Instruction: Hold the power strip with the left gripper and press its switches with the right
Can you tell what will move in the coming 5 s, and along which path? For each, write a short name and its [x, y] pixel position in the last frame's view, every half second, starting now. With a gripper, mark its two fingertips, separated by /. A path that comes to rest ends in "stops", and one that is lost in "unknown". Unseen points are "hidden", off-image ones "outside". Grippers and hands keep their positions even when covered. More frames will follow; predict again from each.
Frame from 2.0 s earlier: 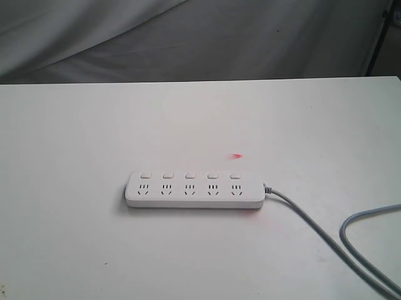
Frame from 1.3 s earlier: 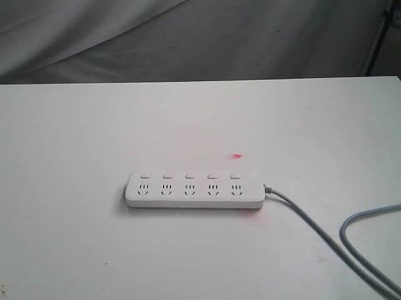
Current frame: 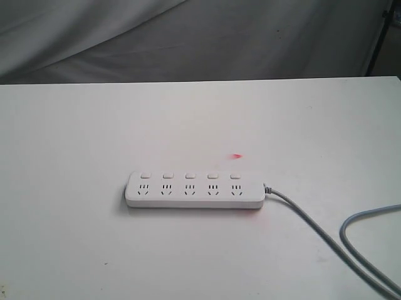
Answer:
robot's left gripper: outside outside [54, 132]/[48, 169] [66, 129]/[58, 163] [71, 130]/[63, 162] [104, 137]/[94, 169] [133, 158]/[121, 190] [137, 154]/[130, 187] [137, 163]/[127, 197] [142, 169]/[137, 203] [149, 176]/[143, 210]

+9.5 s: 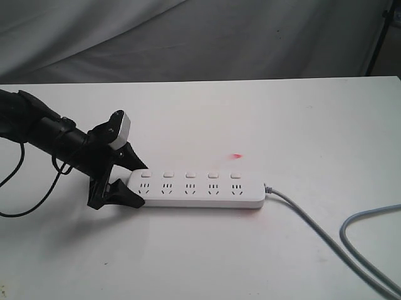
robot's right gripper: outside outside outside outside outside outside outside outside [199, 36]/[199, 36] [184, 87]/[184, 87] [167, 91]/[173, 72]

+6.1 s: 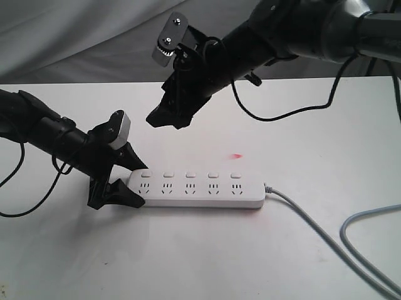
robot's right gripper: [148, 121]/[163, 92] [143, 151]/[156, 122] [141, 162]/[153, 132] [132, 165]/[145, 134] [134, 170]/[147, 139] [136, 170]/[149, 139] [144, 169]/[157, 139] [141, 165]/[154, 135] [143, 173]/[156, 144] stops

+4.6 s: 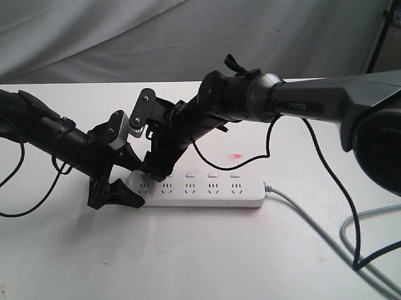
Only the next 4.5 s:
robot's right gripper: [142, 173]/[154, 143] [143, 175]/[153, 143] [143, 177]/[152, 144] [141, 177]/[153, 146] [146, 168]/[158, 138] [156, 151]/[168, 124] [158, 153]/[170, 125] [158, 153]/[170, 125] [163, 160]/[174, 132] [162, 171]/[173, 143]

